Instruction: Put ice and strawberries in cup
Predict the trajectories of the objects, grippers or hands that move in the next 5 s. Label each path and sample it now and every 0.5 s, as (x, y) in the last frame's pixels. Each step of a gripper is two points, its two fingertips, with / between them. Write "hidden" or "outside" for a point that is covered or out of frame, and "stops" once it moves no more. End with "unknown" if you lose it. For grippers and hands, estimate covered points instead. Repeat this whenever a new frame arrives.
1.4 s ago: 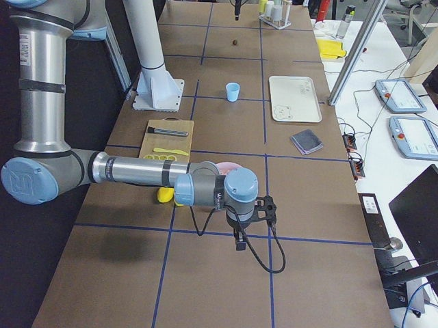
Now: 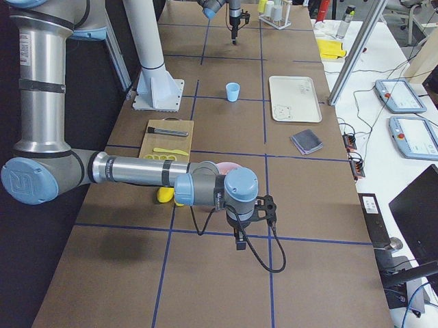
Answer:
small dark red strawberry: (235, 42) (235, 42) (235, 42) (234, 38) (233, 33) (232, 28) (233, 35) (233, 42) (235, 57) (237, 75) (236, 82)
robot's left gripper: (234, 39)/(232, 45) (235, 40)/(233, 46) (234, 41)/(233, 47) (234, 44)/(233, 46) (234, 38)/(233, 40) (231, 30)/(230, 32) (232, 26)/(231, 28) (230, 35)/(229, 38) (235, 59)/(235, 62) (235, 77)/(235, 81) (233, 83)/(233, 86)

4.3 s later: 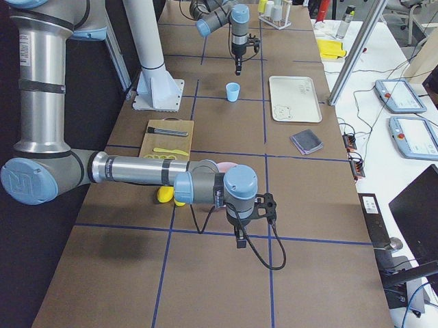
robot's left gripper: (235, 73)/(235, 76) (233, 82)/(234, 85) (232, 82)/(232, 87) (232, 75)/(232, 85) (240, 55)/(238, 64) (256, 31)/(252, 39) (256, 9)/(252, 16) outside outside stops

